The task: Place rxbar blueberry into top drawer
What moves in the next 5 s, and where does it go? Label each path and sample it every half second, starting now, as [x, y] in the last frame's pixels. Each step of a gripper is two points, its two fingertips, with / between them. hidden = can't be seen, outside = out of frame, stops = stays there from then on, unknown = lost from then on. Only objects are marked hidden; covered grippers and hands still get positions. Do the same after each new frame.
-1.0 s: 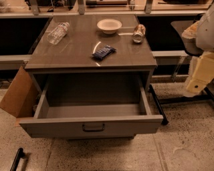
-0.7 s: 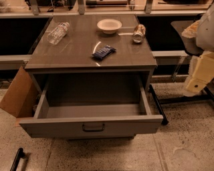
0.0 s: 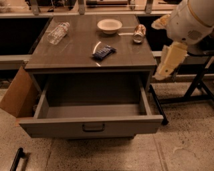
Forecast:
robot gripper: [152, 26]/[158, 78] [135, 22]/[144, 70] [132, 21]/[143, 68] [124, 22]/[139, 62] [115, 23]/[131, 58] [109, 25]/[121, 59] [103, 29]/[113, 60] [102, 33]/[110, 61] [102, 35]/[109, 62] [103, 38]/[110, 64] [104, 42]/[109, 64]

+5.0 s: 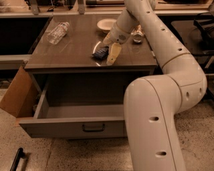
blue rxbar snack bar: [104, 52] [101, 54] [99, 52] [101, 50] [104, 44] [102, 50] [102, 53] [105, 69] [106, 90] [108, 95] [111, 96]
robot gripper: [104, 42]/[109, 64] [103, 47]/[106, 60] [101, 48]/[103, 53] [103, 46]/[105, 48] [107, 40]/[109, 42] [105, 45]/[107, 48] [105, 49]/[107, 51] [108, 64]/[110, 67] [109, 85]/[111, 88] [111, 91]/[113, 94] [113, 93]/[114, 96]

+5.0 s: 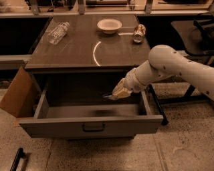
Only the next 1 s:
blue rxbar snack bar: [111, 96] [113, 100] [118, 113]
robot gripper: [113, 93]/[114, 96] [114, 90]/[115, 98] [118, 81]/[116, 106]

